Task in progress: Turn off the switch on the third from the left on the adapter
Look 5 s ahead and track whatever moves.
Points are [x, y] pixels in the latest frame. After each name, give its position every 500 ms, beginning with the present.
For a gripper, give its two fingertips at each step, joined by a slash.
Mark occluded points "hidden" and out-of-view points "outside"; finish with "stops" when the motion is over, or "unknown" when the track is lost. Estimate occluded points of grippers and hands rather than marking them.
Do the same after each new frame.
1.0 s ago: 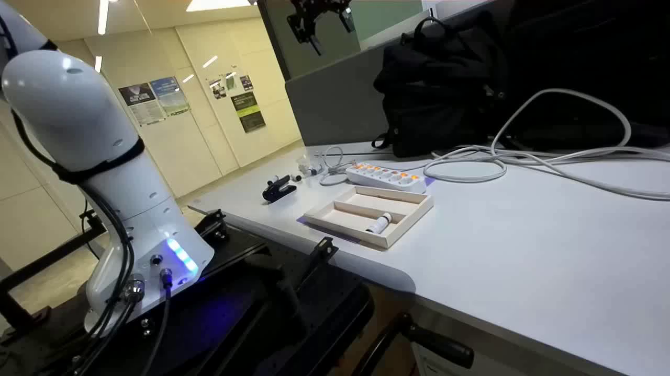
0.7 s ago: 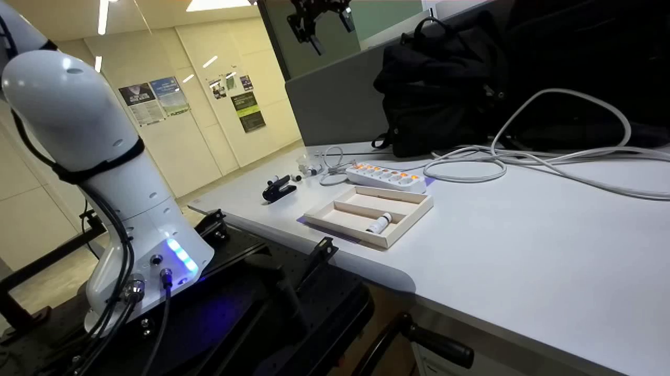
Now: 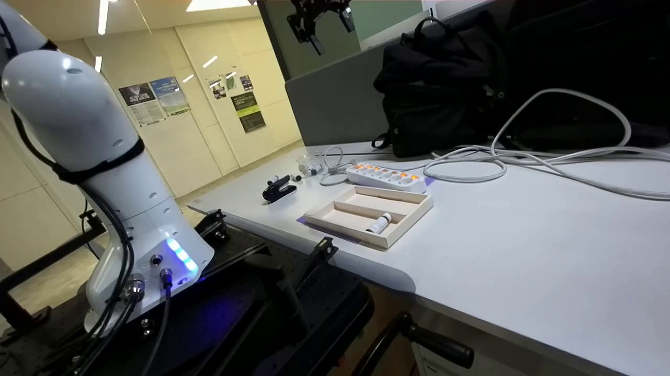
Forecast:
gripper: [352, 29]/[325, 51] [365, 46]/[339, 65] [374, 114]/[363, 119] [373, 152]/[373, 152] [377, 153]/[377, 153] [376, 153]/[376, 154] [377, 161]/[376, 161] stops

